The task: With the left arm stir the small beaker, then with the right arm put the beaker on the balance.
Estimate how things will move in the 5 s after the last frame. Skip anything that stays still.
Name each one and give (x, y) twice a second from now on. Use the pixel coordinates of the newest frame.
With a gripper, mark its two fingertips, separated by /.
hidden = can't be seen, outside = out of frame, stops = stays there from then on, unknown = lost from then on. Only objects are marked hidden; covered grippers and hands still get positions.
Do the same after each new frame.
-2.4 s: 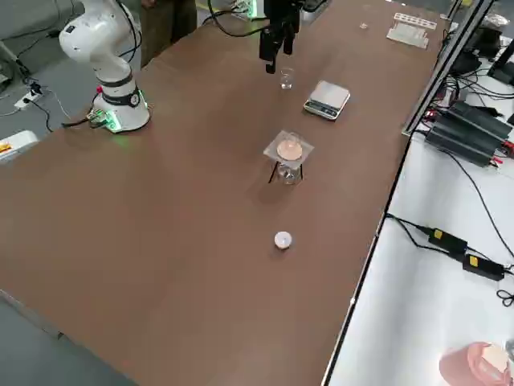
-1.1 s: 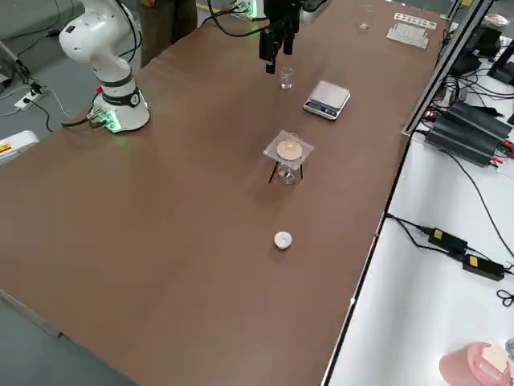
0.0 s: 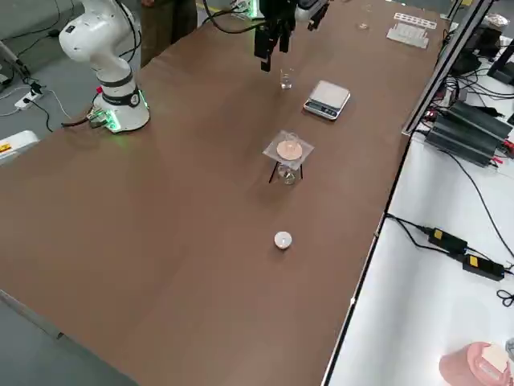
glass stirring rod: (304, 40) (296, 58) (290, 64) (289, 66) (288, 67) stops
robot's left gripper: (317, 20)/(320, 19) (308, 42)/(311, 40) (299, 45)/(302, 43) (297, 52)/(300, 50) (297, 52)/(300, 51) (298, 52)/(300, 52) (299, 52)/(301, 52) stops

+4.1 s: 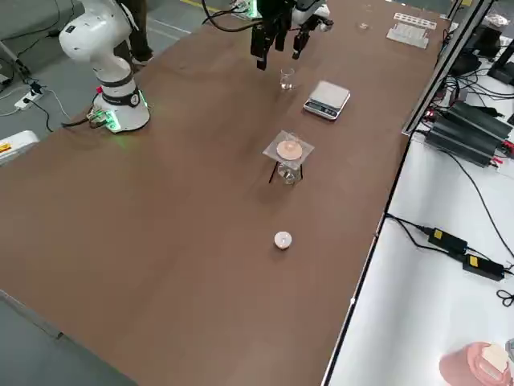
robot's left gripper: (301, 52)/(302, 51) (302, 52)/(303, 52) (303, 52)/(304, 52) (303, 52)/(304, 52) (302, 52)/(302, 52) (305, 51)/(305, 51) (304, 48)/(304, 47) (304, 45)/(305, 44) (299, 43)/(299, 43) stops

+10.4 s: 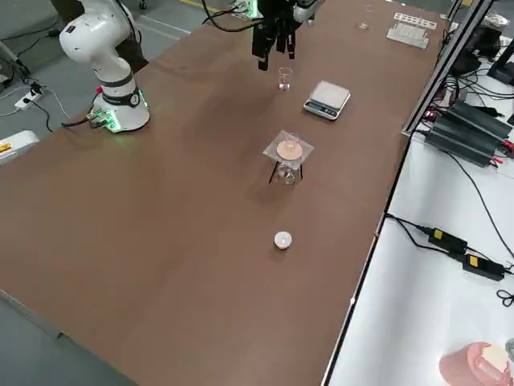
glass stirring rod: (289, 68) (289, 68) (288, 68) (289, 67) (289, 66) (290, 66) (290, 61) (290, 53) (304, 40) (341, 20) hidden
robot's left gripper: (298, 51)/(298, 50) (298, 51)/(298, 50) (298, 50)/(298, 49) (299, 49)/(299, 48) (298, 50)/(298, 49) (297, 49)/(297, 48) (301, 41)/(301, 40) (301, 33)/(301, 32) (311, 16)/(311, 15) outside outside
robot's right gripper: (266, 66)/(281, 50) (266, 66)/(281, 50) (266, 66)/(281, 50) (266, 66)/(282, 50) (266, 66)/(282, 50) (266, 66)/(281, 50) (266, 66)/(282, 49) (268, 64)/(282, 47) (269, 62)/(282, 45) (275, 57)/(281, 39) (291, 48)/(286, 25)

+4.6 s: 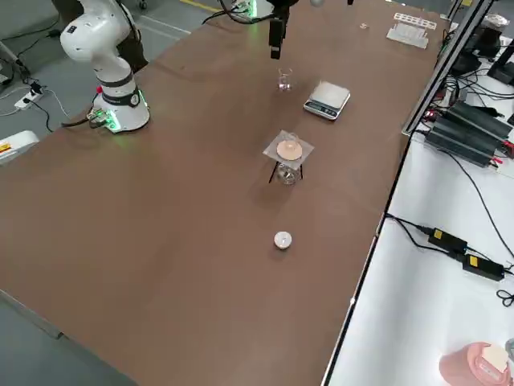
robot's right gripper: (277, 55)/(282, 36) (294, 47)/(287, 24) (312, 49)/(300, 27) (320, 55)/(307, 34) (314, 67)/(300, 49) (309, 59)/(293, 46) (302, 67)/(284, 56) (294, 72)/(278, 61) (287, 83)/(271, 72) (283, 93)/(267, 82) (285, 88)/(270, 78)

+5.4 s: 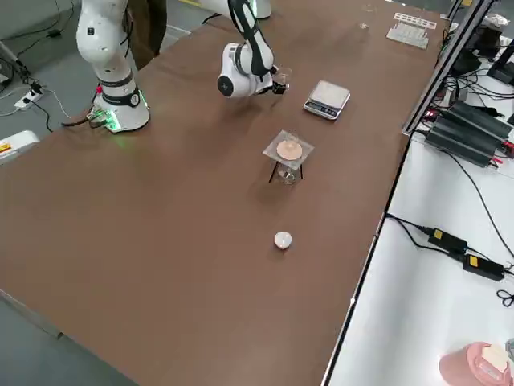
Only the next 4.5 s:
small glass beaker: (285, 79) (285, 79) (285, 79) (285, 79) (285, 79) (286, 79) (287, 79) (295, 72) (305, 64) (317, 67)
robot's right gripper: (283, 87)/(267, 77) (281, 84)/(266, 74) (285, 82)/(270, 72) (286, 86)/(271, 76) (289, 85)/(274, 75) (292, 85)/(279, 76) (291, 83)/(282, 77) (294, 82)/(285, 76) (306, 70)/(297, 63) (322, 67)/(313, 59)

